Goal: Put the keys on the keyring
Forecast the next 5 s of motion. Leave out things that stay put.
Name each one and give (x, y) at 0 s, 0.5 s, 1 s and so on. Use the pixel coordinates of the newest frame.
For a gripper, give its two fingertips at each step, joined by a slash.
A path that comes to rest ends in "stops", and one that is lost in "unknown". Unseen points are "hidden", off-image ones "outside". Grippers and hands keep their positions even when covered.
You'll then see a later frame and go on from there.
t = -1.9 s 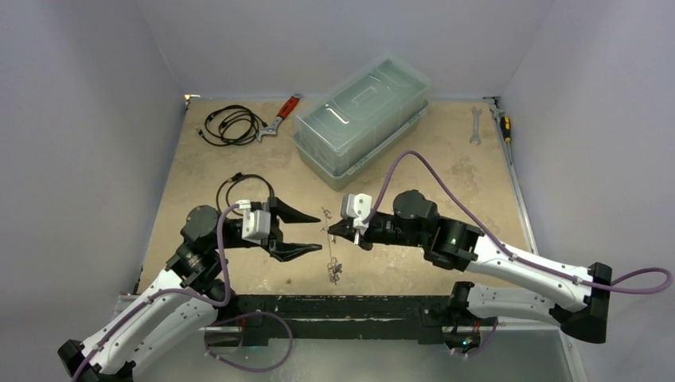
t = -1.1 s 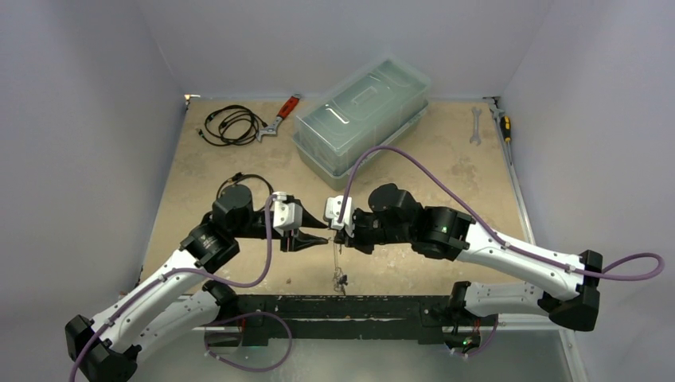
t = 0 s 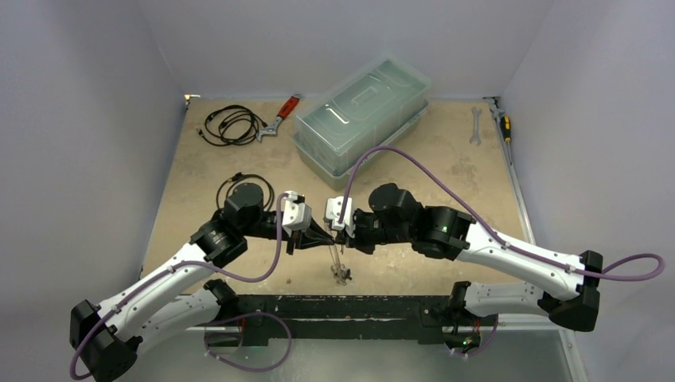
large flat metal keyring plate: (335, 252) (330, 248) (333, 241) (329, 241) (324, 245) (324, 242) (319, 246) (317, 245) (320, 242) stops
key with black tag: (342, 247) (336, 246) (335, 255) (331, 259) (329, 248) (329, 243) (328, 242) (326, 242) (329, 241) (328, 246) (325, 241)
key with blue tag: (345, 274) (330, 275) (325, 266) (317, 268) (319, 276) (329, 268) (329, 274) (327, 274) (327, 272) (323, 267) (319, 269)
robot's left gripper: (335, 240)/(335, 241) (330, 237)/(330, 238) (328, 233)/(328, 235) (323, 230)/(323, 232) (322, 230)/(322, 232) (321, 230)/(321, 232) (320, 229)/(320, 231) (319, 227)/(319, 229) stops
robot's right gripper: (335, 240)/(335, 240) (340, 236)/(346, 211) (340, 240)/(342, 225) (334, 245)/(335, 234) (333, 244)/(334, 231) (329, 238)/(330, 228) (328, 234)/(328, 233) (326, 233)/(326, 233) (329, 233)/(329, 233) (326, 243)/(327, 226) (323, 242)/(324, 227)

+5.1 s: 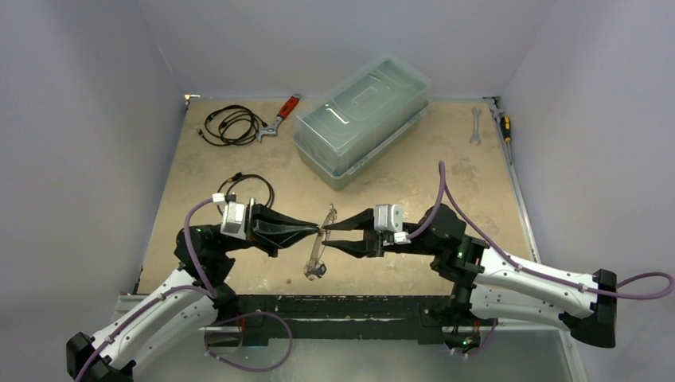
large flat metal keyring plate: (322, 241) (321, 237) (320, 238) (321, 242) (330, 241) (339, 244) (341, 247) (341, 248) (340, 249) (334, 248) (329, 251)
key with black tag: (325, 238) (326, 239) (328, 242) (332, 245) (341, 244) (351, 246) (353, 249) (353, 251) (352, 250) (342, 245) (334, 255)
key with blue tag: (319, 270) (324, 262) (318, 266) (314, 270) (322, 264) (336, 268) (342, 268) (342, 271) (338, 274) (330, 277) (324, 278)
robot's left gripper: (318, 224)/(318, 226) (318, 224)/(318, 225) (318, 224)/(318, 226) (317, 214)/(318, 236) (316, 208)/(318, 230) (335, 229)/(335, 241) (340, 236)/(339, 242) (340, 238)/(339, 243) (337, 241)/(337, 243) (334, 237)/(334, 239) (328, 238)/(328, 240)
robot's right gripper: (322, 241)/(323, 228) (321, 237)/(321, 229) (319, 232)/(319, 232) (320, 235)/(320, 235) (329, 230)/(329, 230) (340, 236)/(340, 236) (340, 238)/(340, 238) (340, 241)/(340, 241) (338, 246)/(340, 229) (351, 235)/(358, 212) (340, 253)/(341, 236)

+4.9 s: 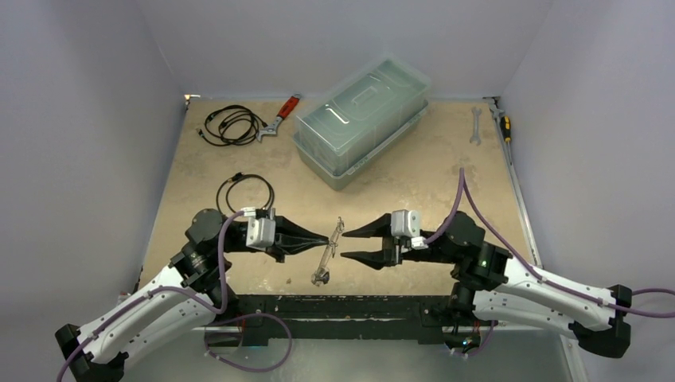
large flat metal keyring plate: (329, 251) (331, 252) (337, 274) (377, 291) (377, 292) (377, 293) (375, 292) (364, 281) (338, 258) (332, 251) (333, 250)
key with black tag: (333, 252) (339, 270) (361, 278) (335, 286) (335, 286) (335, 286) (334, 285) (326, 276) (306, 260) (301, 255) (301, 255)
key with blue tag: (324, 278) (323, 278) (317, 286) (364, 314) (363, 314) (359, 314) (359, 313) (359, 303) (346, 284) (343, 280) (343, 280)
robot's left gripper: (329, 238)/(329, 240) (327, 238)/(327, 240) (326, 236)/(326, 238) (316, 190)/(329, 215) (319, 201)/(332, 223) (317, 201)/(331, 223) (315, 200)/(329, 221) (312, 197)/(326, 218) (303, 188)/(320, 208) (306, 185)/(328, 208) (308, 196)/(326, 216)
robot's right gripper: (341, 252)/(342, 235) (333, 254)/(333, 240) (326, 248)/(326, 241) (347, 232)/(363, 224) (375, 267)/(391, 266) (362, 272)/(379, 267) (362, 286)/(378, 283) (329, 265)/(347, 261) (313, 252)/(329, 241) (361, 263)/(377, 260) (358, 256)/(370, 252)

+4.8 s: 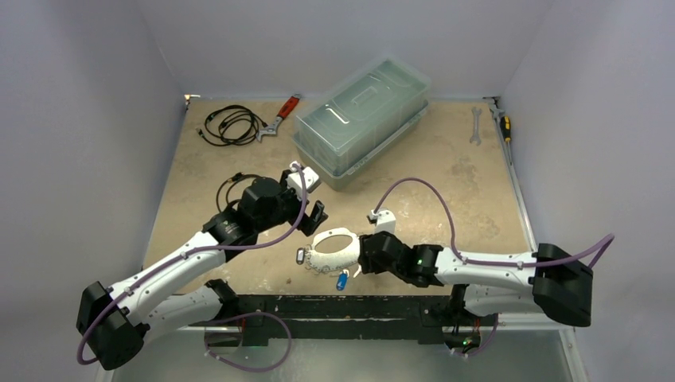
large flat metal keyring plate: (333, 250) (333, 250) (333, 250) (338, 249) (341, 251) (342, 252) (342, 252) (342, 253) (341, 245) (347, 241) (356, 242)
key with black tag: (301, 255) (301, 255) (301, 255) (360, 264) (373, 266) (373, 266) (373, 266) (373, 266) (337, 262) (334, 265) hidden
key with blue tag: (343, 280) (343, 280) (343, 280) (342, 281) (342, 282) (342, 282) (342, 282) hidden hidden (361, 234) hidden
robot's left gripper: (307, 195)/(327, 215) (309, 198)/(326, 216) (321, 218)/(332, 236) (337, 252)/(334, 274) (340, 256)/(335, 268) (341, 262)/(338, 271) (343, 266)/(340, 273) (345, 270)/(344, 271) (354, 254)/(354, 255) (358, 230)/(358, 231) (356, 228)/(356, 230)
robot's right gripper: (359, 259)/(373, 255) (357, 259)/(367, 255) (349, 258)/(362, 254) (368, 237)/(386, 236) (381, 229)/(399, 229) (381, 231)/(399, 230) (381, 231)/(399, 230) (381, 231)/(399, 230) (380, 232)/(397, 229) (366, 240)/(378, 229) (364, 237)/(373, 225)

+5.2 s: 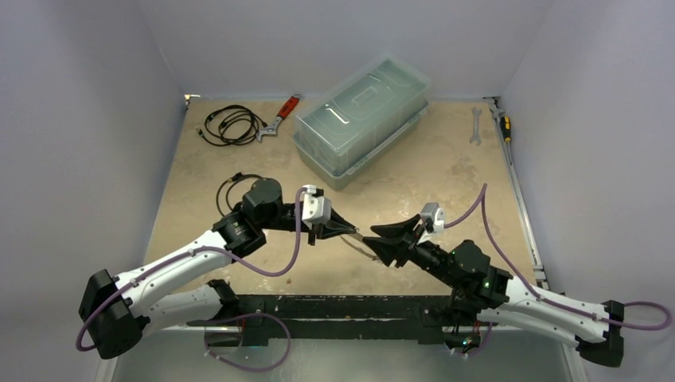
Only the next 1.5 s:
large flat metal keyring plate: (359, 244) (359, 244) (350, 241) (340, 239)
key with black tag: hidden (379, 260) (358, 276) (340, 265)

